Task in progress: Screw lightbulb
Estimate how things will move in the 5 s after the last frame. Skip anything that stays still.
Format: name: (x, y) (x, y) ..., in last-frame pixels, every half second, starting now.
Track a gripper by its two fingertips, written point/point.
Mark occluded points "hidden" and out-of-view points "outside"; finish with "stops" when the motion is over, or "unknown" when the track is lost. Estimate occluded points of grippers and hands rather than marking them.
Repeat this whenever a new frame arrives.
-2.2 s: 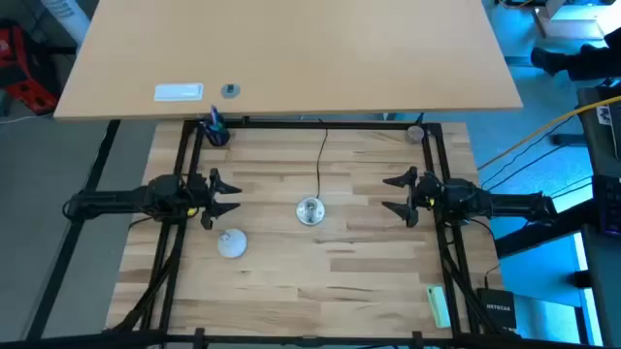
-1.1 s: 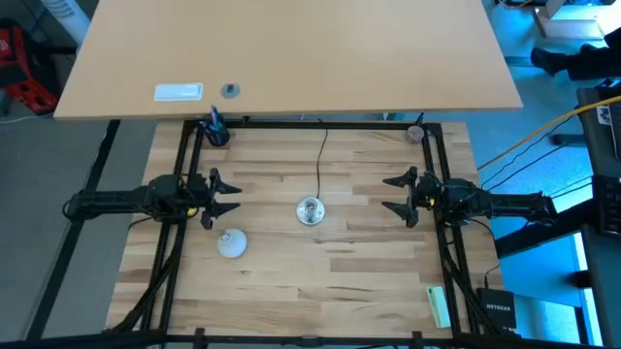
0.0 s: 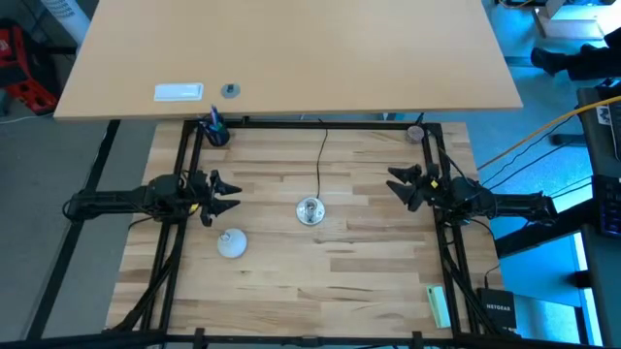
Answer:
white light bulb: (232, 242) (232, 242) (232, 242) (232, 242) (232, 242) (232, 243) (232, 244) (231, 247) (240, 227) (264, 201) (269, 194)
robot's right gripper: (386, 181)/(388, 170) (368, 186)/(368, 174) (303, 215)/(302, 195) (247, 242)/(247, 219) (229, 246)/(230, 223) (226, 250)/(227, 229) (225, 246)/(225, 231) (224, 249)/(224, 237) (225, 237)/(225, 226) (265, 202)/(262, 193) (266, 203)/(260, 196)

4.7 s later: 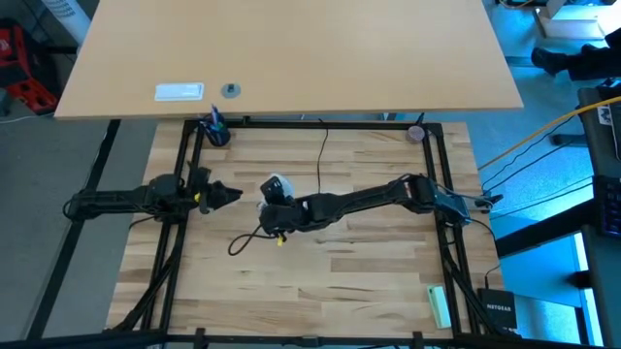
white light bulb: (276, 192) (265, 195) (261, 193) (259, 196) (261, 198) (263, 196) (267, 187) (276, 181) (286, 180) (295, 183) (293, 188)
robot's left gripper: (242, 194)/(240, 197) (245, 204)/(243, 205) (250, 208)/(248, 209) (255, 207)/(253, 208) (259, 211)/(257, 212) (259, 208)/(258, 210) (258, 198)/(258, 200) (267, 186)/(267, 193) (290, 186)/(291, 195) (292, 188)/(292, 198) (292, 192)/(291, 202)
robot's right gripper: (271, 201)/(267, 193) (260, 204)/(254, 198) (257, 204)/(251, 198) (255, 206)/(249, 201) (256, 209)/(249, 204) (261, 204)/(253, 198) (290, 213)/(285, 202) (333, 211)/(332, 197) (331, 192)/(331, 181) (320, 196)/(320, 191) (312, 189)/(312, 187)

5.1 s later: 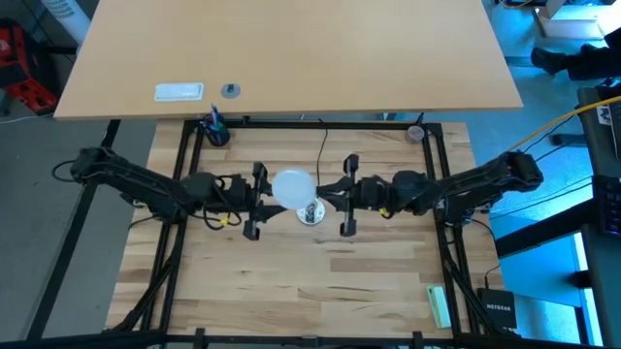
white light bulb: (293, 189) (283, 196) (283, 198) (283, 199) (282, 193) (278, 195) (278, 196) (290, 195) stops
robot's left gripper: (293, 194)/(292, 205) (299, 202)/(298, 212) (298, 201)/(297, 210) (299, 205)/(298, 215) (295, 196)/(296, 205) stops
robot's right gripper: (312, 190)/(312, 189) (304, 202)/(304, 199) (306, 212)/(307, 196) (295, 208)/(297, 190) (299, 218)/(299, 199) (301, 218)/(302, 200) (302, 206)/(302, 203) (294, 209)/(294, 206) (298, 210)/(299, 196) (281, 211)/(282, 193) (280, 207)/(281, 193)

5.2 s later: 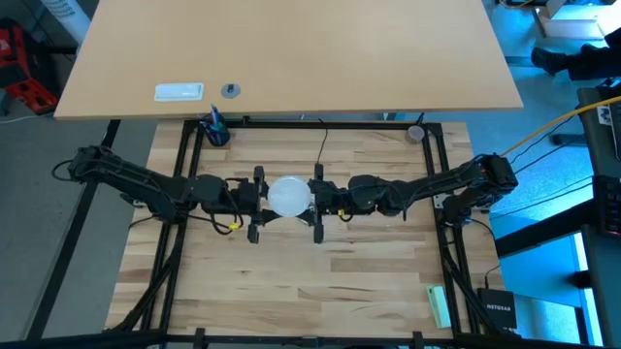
white light bulb: (289, 196) (333, 165) (351, 168) (351, 178) (351, 182) (350, 184) (343, 187) (334, 200) (309, 217) (305, 225) (303, 226)
round lamp socket with cord: (310, 210) (310, 210) (310, 210) (310, 210) (310, 210) (310, 207) (311, 210) (305, 221) (301, 231) (298, 243) (297, 246)
robot's left gripper: (293, 201)/(292, 211) (291, 190)/(293, 209) (297, 193)/(300, 206) (300, 203)/(305, 215) (307, 202)/(310, 215) (312, 198)/(317, 211) (317, 204)/(320, 213) (313, 214)/(312, 225) (310, 227)/(308, 239) (309, 242)/(304, 253) (306, 246)/(301, 257)
robot's right gripper: (281, 207)/(282, 193) (320, 177)/(323, 164) (338, 179)/(340, 166) (340, 190)/(341, 177) (340, 192)/(341, 179) (340, 195)/(340, 181) (335, 197)/(335, 183) (322, 211)/(319, 197) (299, 231)/(295, 218) (299, 243)/(293, 231) (295, 245)/(290, 233)

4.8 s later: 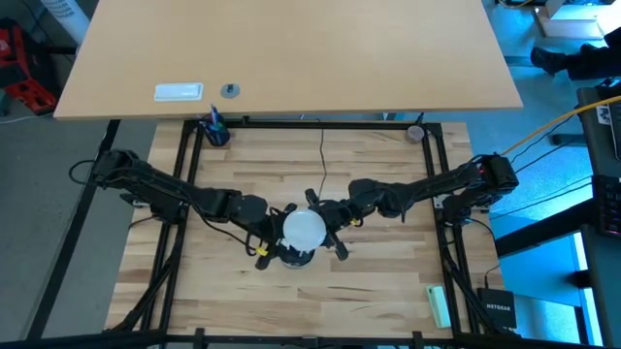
white light bulb: (304, 230) (302, 218) (300, 206) (301, 200) (299, 205) (297, 210) (290, 231) (289, 236) (290, 238) (293, 208) (290, 205)
round lamp socket with cord: (296, 251) (298, 236) (299, 221) (301, 213) (300, 217) (298, 222) (294, 248) (290, 254) (290, 254) (296, 220) (294, 218)
robot's left gripper: (307, 247)/(302, 258) (305, 235)/(302, 246) (305, 212)/(306, 224) (307, 206)/(309, 218) (307, 208)/(308, 220) (306, 208)/(308, 220) (305, 241)/(300, 253) (302, 249)/(296, 261) (302, 249)/(296, 260) (305, 214)/(306, 226) (303, 206)/(306, 218)
robot's right gripper: (295, 247)/(290, 234) (291, 235)/(288, 223) (288, 216)/(290, 203) (291, 203)/(296, 192) (290, 213)/(293, 198) (296, 220)/(298, 198) (309, 243)/(303, 220) (292, 257)/(283, 235) (289, 252)/(284, 240) (290, 215)/(292, 203) (289, 210)/(293, 198)

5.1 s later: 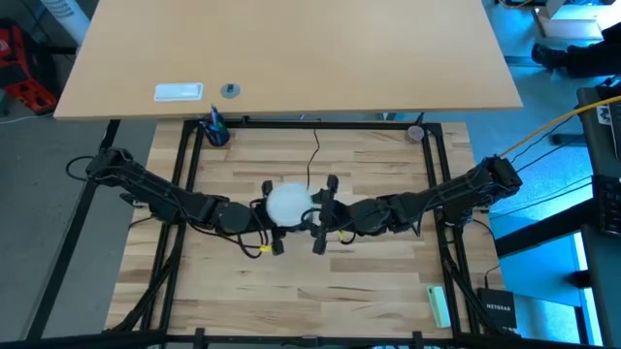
white light bulb: (289, 205) (279, 221) (282, 236) (290, 225) (291, 223) (293, 207) (293, 203) (292, 225) (298, 236) (298, 225) (295, 203)
round lamp socket with cord: (293, 217) (293, 235) (291, 255) (292, 247) (293, 245) (295, 223) (297, 218) (297, 243) (296, 252) (297, 239) (298, 217)
robot's left gripper: (304, 207)/(306, 220) (301, 228)/(299, 241) (301, 249)/(295, 261) (303, 239)/(298, 251) (303, 238)/(299, 249) (304, 210)/(306, 222) (307, 204)/(310, 216) (306, 237)/(303, 250) (308, 244)/(304, 256) (310, 224)/(309, 237) (308, 207)/(311, 219)
robot's right gripper: (289, 215)/(294, 198) (311, 231)/(310, 201) (297, 250)/(288, 222) (292, 254)/(283, 227) (289, 244)/(285, 229) (288, 205)/(292, 194) (289, 208)/(293, 194) (307, 244)/(301, 214) (298, 259)/(291, 237) (292, 227)/(292, 214) (292, 207)/(295, 195)

